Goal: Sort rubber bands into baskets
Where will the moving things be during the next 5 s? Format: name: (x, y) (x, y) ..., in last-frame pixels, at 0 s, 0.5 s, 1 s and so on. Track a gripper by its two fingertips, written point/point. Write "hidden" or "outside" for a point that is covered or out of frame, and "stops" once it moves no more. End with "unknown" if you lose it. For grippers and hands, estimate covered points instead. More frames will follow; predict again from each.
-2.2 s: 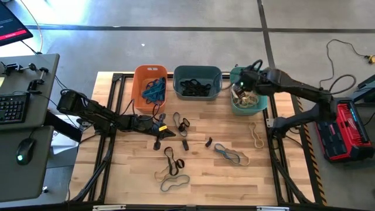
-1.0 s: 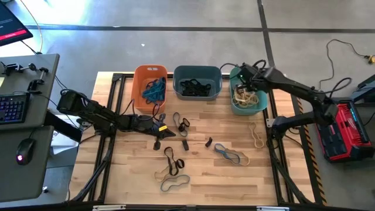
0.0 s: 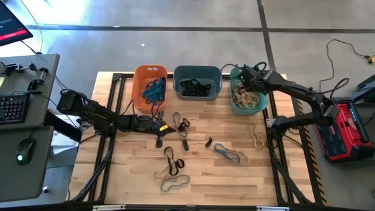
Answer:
blue rubber band: (179, 124) (179, 124) (179, 124) (179, 124) (179, 125) (179, 126) (177, 126) (174, 113) (159, 89) (158, 87) hidden
small black rubber band: (182, 127) (182, 127) (182, 127) (182, 127) (182, 127) (182, 127) (182, 127) (170, 127) stops
robot's left gripper: (176, 132)/(176, 132) (174, 132)/(174, 132) (174, 128)/(174, 129) (178, 126)/(177, 131) (177, 124)/(176, 128) (176, 131)/(176, 131) (174, 130)/(174, 130) (171, 115)/(171, 115) (156, 91)/(156, 91) (152, 81)/(152, 81) (152, 84)/(152, 84)
robot's right gripper: (251, 86)/(256, 85) (232, 96)/(232, 95) (222, 113)/(222, 113) (221, 121)/(221, 121) (219, 123)/(219, 123) stops

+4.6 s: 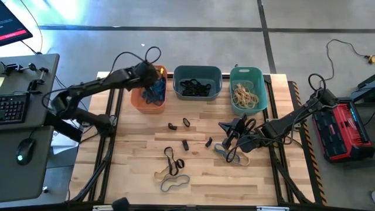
small black rubber band: (209, 142) (209, 142) (209, 142) (209, 142) (206, 138) (204, 134) (201, 130) (198, 115) (196, 99) (193, 84) (192, 84)
robot's left gripper: (152, 80)/(152, 80) (154, 85)/(154, 85) (160, 90)/(161, 94) (171, 94)/(172, 99) (171, 102)/(172, 107) (170, 112)/(170, 117) (171, 119)/(170, 125) (170, 124)/(169, 129) stops
robot's right gripper: (219, 124)/(219, 124) (219, 125)/(219, 125) (216, 129)/(217, 128) (209, 138)/(212, 133) (209, 139)/(212, 135) (209, 142)/(211, 140) (202, 131)/(202, 130) (202, 94)/(202, 94) (206, 82)/(206, 82) (200, 81)/(200, 81) (204, 83)/(204, 83)

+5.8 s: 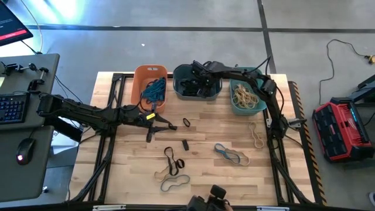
long black rubber band: (171, 161) (171, 161) (171, 161) (171, 161) (171, 161) (171, 161) (171, 161) (171, 161) (172, 161) (173, 159) (179, 143)
robot's left gripper: (170, 123)/(169, 129) (170, 123)/(169, 129) (169, 127)/(168, 132) (169, 126)/(168, 132) (169, 127)/(168, 132) (163, 141)/(160, 146) (164, 149)/(161, 155) (167, 152)/(164, 157) (170, 154)/(168, 156) (171, 150)/(171, 150) (181, 137)/(181, 137)
robot's right gripper: (206, 90)/(207, 87) (199, 86)/(199, 86) (187, 89)/(187, 89) (182, 93)/(182, 93) (190, 105)/(190, 105) (195, 120)/(195, 120) (194, 122)/(194, 122) (194, 122)/(194, 122) (194, 122)/(194, 122) (194, 122)/(194, 122) (195, 130)/(195, 130)

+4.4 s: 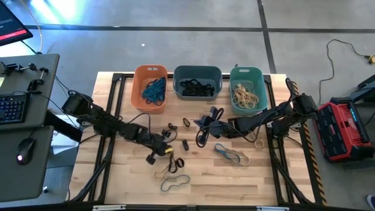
long black rubber band: (172, 161) (178, 147) (184, 130) (189, 105) (190, 92) (194, 87) (196, 88) stops
small black rubber band: (185, 145) (185, 144) (184, 143) (180, 141) stops
robot's left gripper: (170, 153)/(170, 153) (179, 140)/(179, 140) (183, 123)/(183, 123) (188, 100)/(188, 100) (193, 83)/(193, 83) (196, 78)/(196, 78) (195, 84)/(195, 85) (197, 90)/(197, 95) (196, 99)/(195, 104) (188, 115)/(187, 121) (184, 131)/(181, 137)
robot's right gripper: (194, 122)/(194, 122) (195, 128)/(195, 128) (197, 133)/(197, 133) (197, 133)/(197, 133) (197, 133)/(197, 133) (197, 133)/(197, 133) (198, 134)/(198, 134) (200, 134)/(200, 134) (200, 134)/(200, 134) (207, 145)/(207, 145) (223, 154)/(223, 154)

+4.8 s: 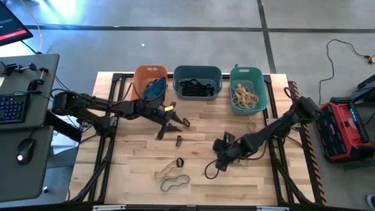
tan rubber band: (256, 135) (256, 135) (256, 135) (255, 133) (255, 131) hidden (243, 104) (244, 101) stops
robot's left gripper: (185, 124)/(182, 130) (183, 141)/(180, 147) (181, 145)/(178, 151) (181, 145)/(178, 151) (181, 145)/(178, 151) (181, 145)/(178, 151) (181, 145)/(178, 151) (182, 142)/(179, 149) (183, 135)/(181, 141) (179, 134)/(178, 139) (174, 125)/(173, 131)
robot's right gripper: (215, 153)/(215, 153) (235, 152)/(237, 149) (249, 140)/(252, 138) (250, 137)/(253, 135) (238, 133)/(238, 133) (228, 106)/(228, 106) (242, 80)/(242, 80) (238, 83)/(238, 83) (241, 89)/(241, 89) (236, 89)/(242, 86) (230, 88)/(236, 84)

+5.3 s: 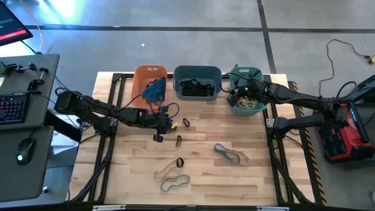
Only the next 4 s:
robot's left gripper: (173, 121)/(172, 127) (173, 123)/(172, 129) (173, 124)/(173, 126) (183, 110)/(183, 110) (191, 84)/(191, 84) (193, 84)/(193, 84) (192, 84)/(192, 85) (193, 83)/(193, 84) (200, 87)/(200, 87)
robot's right gripper: (229, 91)/(234, 86) (224, 93)/(230, 88) (225, 94)/(230, 88) (225, 94)/(230, 88) (225, 94)/(230, 88) (225, 94)/(230, 88) (225, 94)/(230, 88) (225, 94)/(230, 88) (221, 93)/(223, 90)

